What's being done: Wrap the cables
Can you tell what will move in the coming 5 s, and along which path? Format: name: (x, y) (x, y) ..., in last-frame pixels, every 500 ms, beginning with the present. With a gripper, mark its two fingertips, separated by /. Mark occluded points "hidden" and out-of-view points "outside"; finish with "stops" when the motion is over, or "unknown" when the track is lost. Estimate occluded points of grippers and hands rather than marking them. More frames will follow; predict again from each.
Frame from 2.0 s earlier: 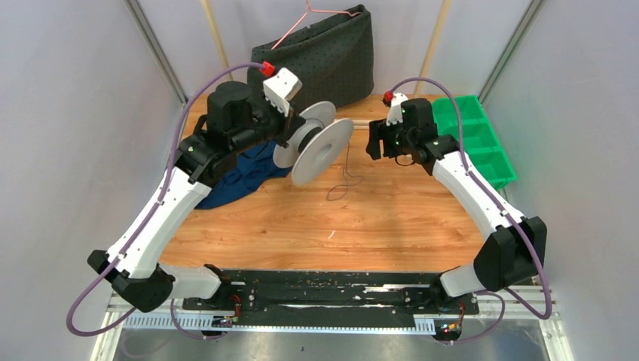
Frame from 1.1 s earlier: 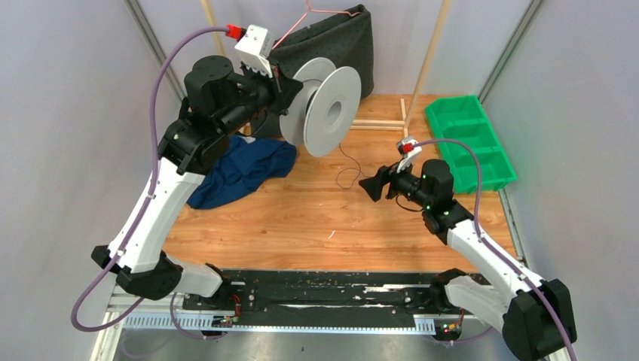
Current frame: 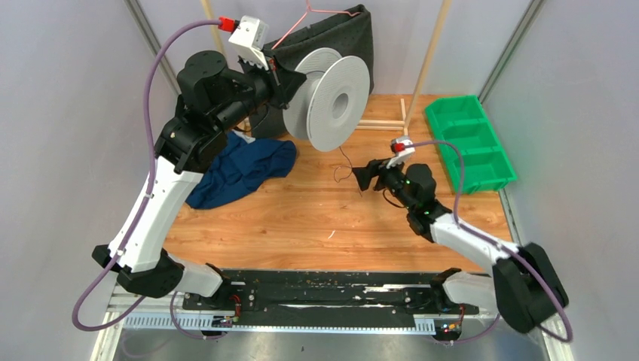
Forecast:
white plastic spool: (326, 99) (328, 96) (327, 93) (321, 104) (323, 130) (321, 152) (317, 142) (320, 118) (323, 107) stops
thin dark cable: (344, 168) (343, 166) (345, 162) (338, 173) (337, 178) (353, 164) (360, 155) (361, 151) (364, 148) (364, 146) (362, 137)
robot's left gripper: (305, 74)/(305, 74) (307, 71)/(307, 71) (306, 70)/(306, 70) (302, 81)/(302, 81) (311, 109)/(311, 109) (316, 132)/(316, 132) (317, 122)/(317, 122) (308, 91)/(308, 91) (304, 78)/(304, 78) stops
robot's right gripper: (353, 167)/(373, 161) (355, 182)/(373, 172) (340, 165)/(343, 164) (334, 193)/(334, 193) (325, 164)/(325, 164) (345, 131)/(345, 131) (365, 145)/(379, 133) (365, 166)/(380, 158) (364, 170)/(378, 166) (363, 164)/(372, 165) (358, 153)/(365, 154)

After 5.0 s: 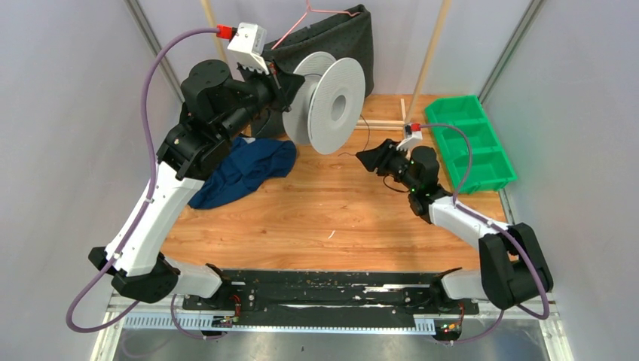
white plastic spool: (324, 103) (322, 101) (321, 100) (322, 95) (325, 97) (329, 125) (330, 146) (331, 159) (332, 172) (332, 183) (332, 167)
thin dark cable: (362, 137) (362, 135) (361, 133) (352, 143) (335, 152) (325, 136) (332, 128) (342, 145) (348, 163) (351, 184) (354, 207)
robot's left gripper: (304, 76)/(304, 76) (304, 75)/(304, 75) (301, 74)/(301, 74) (302, 77)/(302, 77) (298, 76)/(298, 76) (316, 100)/(316, 100) (327, 123)/(327, 123) (324, 140)/(324, 140) (331, 151)/(331, 151) (331, 162)/(331, 162) (328, 145)/(328, 145)
robot's right gripper: (358, 153)/(365, 154) (355, 149)/(362, 150) (354, 145)/(361, 146) (355, 149)/(355, 149) (330, 175)/(330, 175) (318, 149)/(318, 149) (334, 128)/(334, 128) (351, 143)/(351, 143) (364, 158)/(364, 158) (375, 164)/(380, 150) (397, 146)/(416, 128)

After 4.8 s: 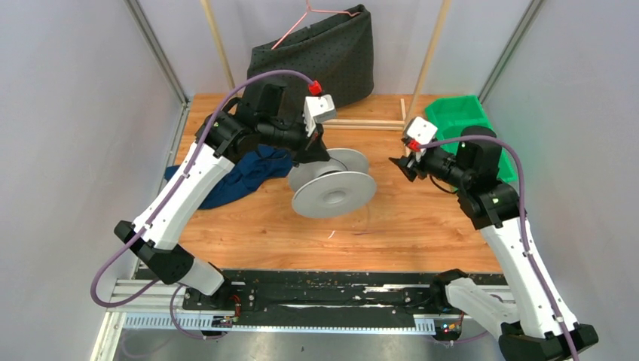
white plastic spool: (332, 182) (336, 139) (347, 107) (350, 94) (351, 93) (352, 93) (353, 94) (354, 94) (351, 92) (350, 93) (344, 102)
thin dark cable: (365, 214) (346, 189) (357, 163) (365, 151) (360, 147) (360, 149) (357, 151) (354, 152) (348, 149) (345, 148) (339, 147)
robot's left gripper: (330, 157)/(330, 157) (323, 110)/(323, 110) (324, 78)/(324, 78) (329, 70)/(329, 70) (328, 65)/(328, 65) (329, 66)/(329, 66) (330, 65)/(330, 65) (331, 66)/(331, 66) (330, 65)/(330, 65) (329, 65)/(329, 65) (320, 65)/(320, 65)
robot's right gripper: (389, 157)/(401, 140) (394, 146)/(418, 136) (382, 157)/(403, 150) (377, 164)/(393, 154) (366, 174)/(380, 156) (362, 172)/(379, 152) (357, 171)/(374, 150) (350, 165)/(366, 143) (350, 155)/(356, 146) (349, 152)/(349, 152) (341, 180)/(341, 180)

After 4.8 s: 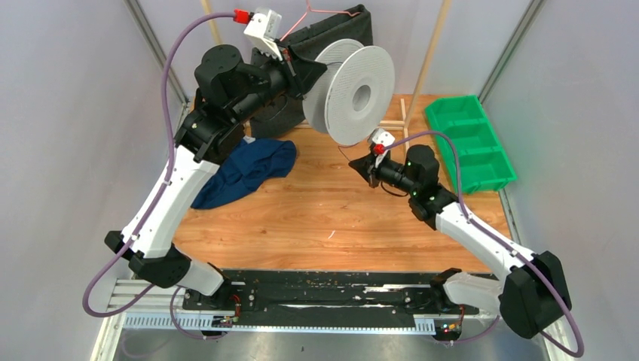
white plastic spool: (348, 92) (339, 114) (325, 140) (321, 157) (331, 165) (338, 169) (342, 180) (345, 189) (334, 202) (323, 210) (323, 210)
thin dark cable: (342, 151) (334, 144) (328, 122) (352, 135) hidden hidden hidden hidden (357, 199) stops
robot's left gripper: (325, 64)/(325, 64) (317, 85)/(317, 85) (318, 114)/(318, 114) (315, 134)/(315, 134) (327, 129)/(327, 129) (333, 130)/(333, 130) (333, 152)/(333, 152) (340, 162)/(340, 162) (339, 160)/(342, 159) (334, 165)/(340, 164) (330, 154)/(343, 156)
robot's right gripper: (349, 163)/(349, 163) (336, 171)/(336, 171) (330, 130)/(330, 130) (368, 126)/(368, 126) (374, 151)/(374, 151) (370, 159)/(370, 159) (367, 182)/(367, 182) (374, 193)/(374, 193) (366, 200)/(366, 200) (363, 201)/(363, 201) (366, 207)/(366, 207)

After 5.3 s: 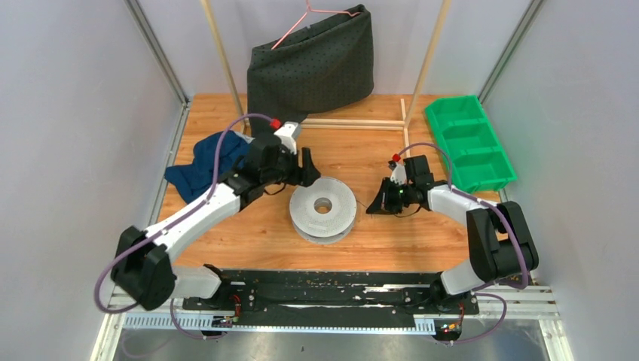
white plastic spool: (323, 210) (323, 210) (323, 210) (320, 208) (318, 206) (317, 202) (317, 189) (315, 182) stops
thin dark cable: (358, 204) hidden hidden hidden hidden hidden hidden (321, 205) (318, 204) stops
robot's left gripper: (303, 170)/(320, 174) (288, 201)/(305, 204) (296, 209)/(311, 208) (319, 203)/(333, 201) (287, 174)/(304, 172) (284, 204)/(299, 202) (305, 215)/(316, 213) (323, 197)/(334, 195) (301, 167)/(313, 164) (297, 169)/(311, 166) (280, 140)/(299, 140)
robot's right gripper: (367, 211)/(367, 211) (358, 220)/(358, 220) (348, 224)/(348, 224) (345, 199)/(345, 199) (352, 207)/(352, 207) (345, 215)/(345, 215) (339, 211)/(339, 211) (336, 198)/(336, 198) (335, 196)/(336, 197) (341, 191)/(344, 192) (396, 163)/(423, 166)

